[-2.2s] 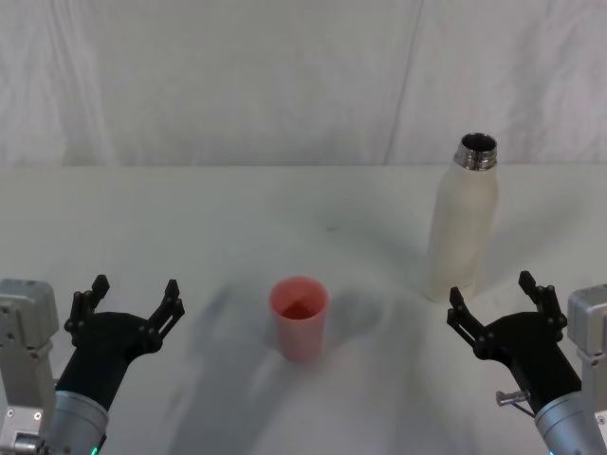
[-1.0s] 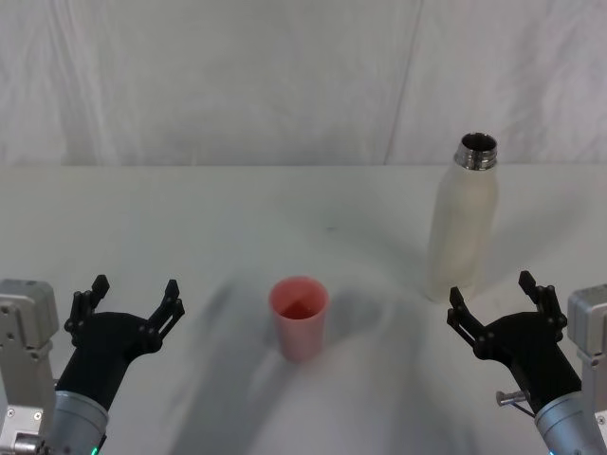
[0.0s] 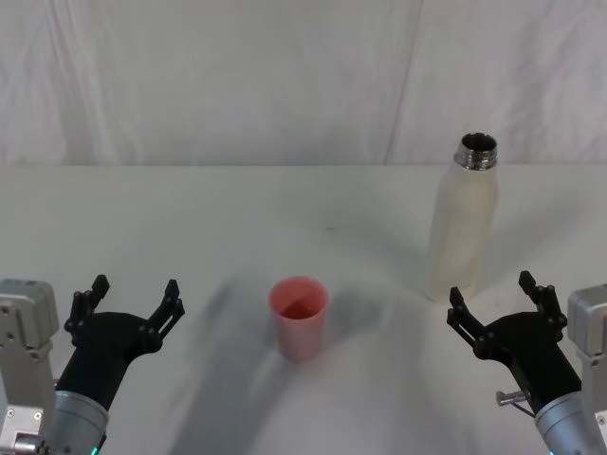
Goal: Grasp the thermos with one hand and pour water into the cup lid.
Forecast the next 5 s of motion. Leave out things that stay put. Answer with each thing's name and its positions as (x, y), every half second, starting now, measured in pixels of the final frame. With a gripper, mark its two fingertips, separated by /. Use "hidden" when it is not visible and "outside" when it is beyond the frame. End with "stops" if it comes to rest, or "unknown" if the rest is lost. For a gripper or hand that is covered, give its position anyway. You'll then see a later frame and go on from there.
robot's right gripper: (454, 289)/(520, 276) (454, 289)/(520, 276) (457, 291)/(521, 278) (450, 288)/(512, 274) (445, 273)/(505, 259) (442, 262)/(501, 248) (438, 251)/(495, 237) (436, 244)/(492, 234) (433, 239)/(489, 229) stops

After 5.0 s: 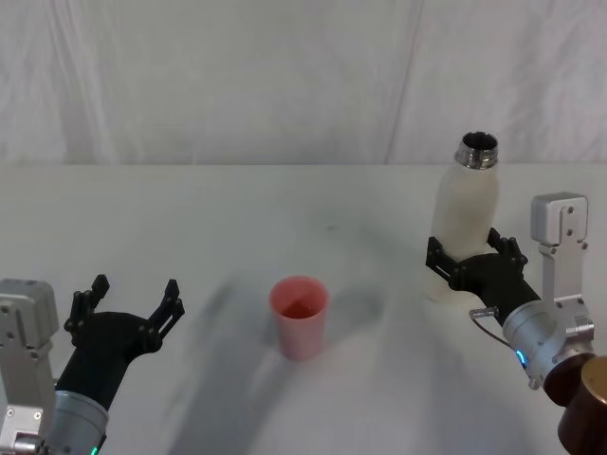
white thermos bottle: (463, 222) (463, 221) (464, 221) (464, 221) (465, 207) (461, 205) (454, 212) (447, 218) (447, 218) (445, 217) (431, 219)
robot's right gripper: (431, 240)/(486, 233) (433, 239)/(485, 233) (433, 239)/(485, 233) (433, 239)/(484, 233) (434, 230)/(487, 219) (437, 229)/(491, 205) (432, 243)/(482, 208) (431, 246)/(478, 207) (431, 246)/(478, 206) (431, 246)/(478, 206) (424, 243)/(465, 198)

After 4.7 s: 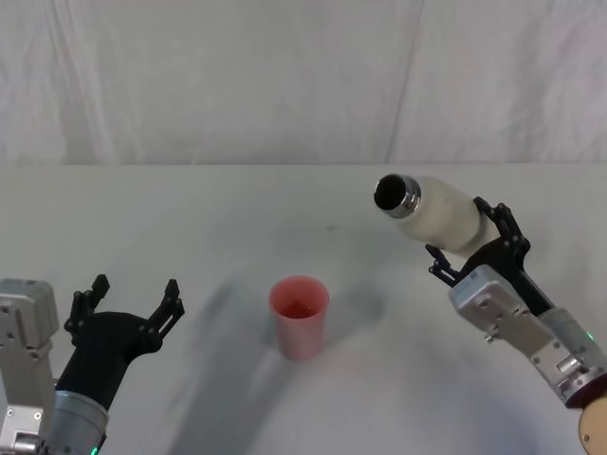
white thermos bottle: (443, 216) (423, 221) (417, 228) (411, 235) (405, 238) (396, 234) (388, 231) (390, 229) (393, 226) stops
robot's right gripper: (429, 243)/(475, 202) (417, 244)/(453, 198) (405, 253)/(433, 207) (410, 258)/(434, 213) (404, 259)/(425, 214) (396, 253)/(415, 208) (391, 251)/(407, 206) (393, 248)/(409, 204) (397, 245)/(412, 201) stops

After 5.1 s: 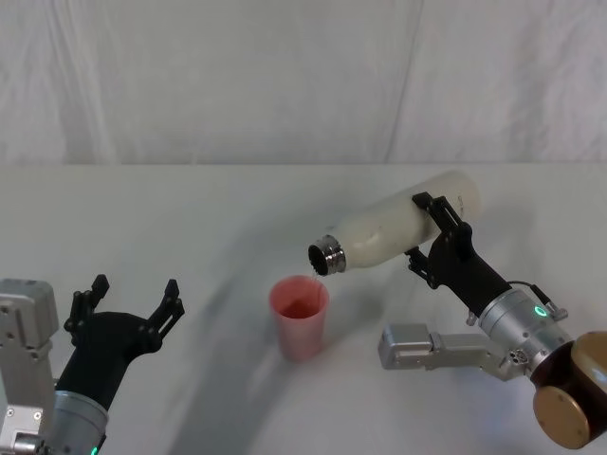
white thermos bottle: (396, 223) (397, 222) (398, 222) (397, 222) (396, 222) (394, 224) (393, 229) (391, 234) (392, 237) (402, 241) (435, 245)
robot's right gripper: (399, 242)/(415, 199) (401, 242)/(416, 199) (401, 242)/(416, 198) (401, 242)/(415, 199) (399, 241)/(414, 198) (399, 243)/(413, 200) (396, 248)/(411, 204) (393, 254)/(410, 209) (392, 259)/(413, 212) (396, 265)/(424, 217) (433, 272)/(469, 226)

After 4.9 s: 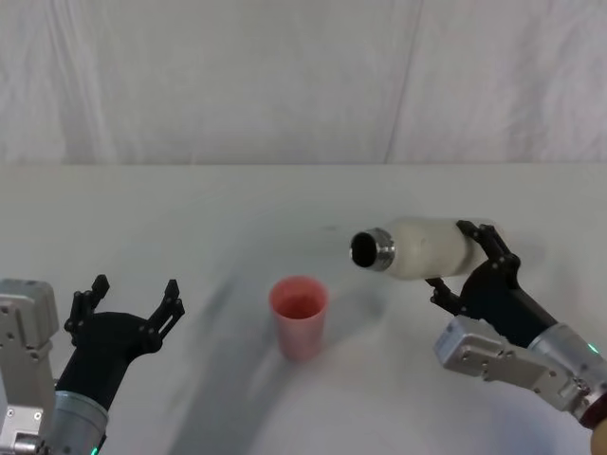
white thermos bottle: (430, 247) (457, 238) (481, 232) (491, 229) (483, 227) (474, 229) (466, 230) stops
robot's right gripper: (424, 272)/(457, 225) (450, 264)/(493, 221) (462, 261)/(511, 223) (472, 258)/(526, 229) (456, 252)/(509, 230) (442, 253)/(493, 235) (435, 254)/(486, 237) stops

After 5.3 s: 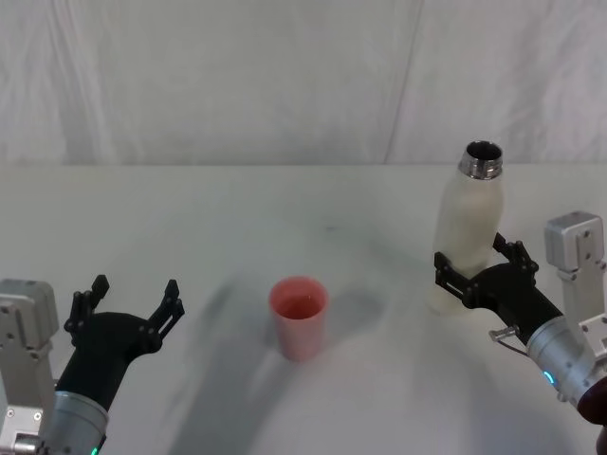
robot's right gripper: (437, 254)/(490, 238) (441, 259)/(494, 244) (453, 271)/(506, 258) (468, 280)/(522, 269) (477, 279)/(535, 266) (463, 280)/(521, 265) (443, 282)/(500, 267) stops

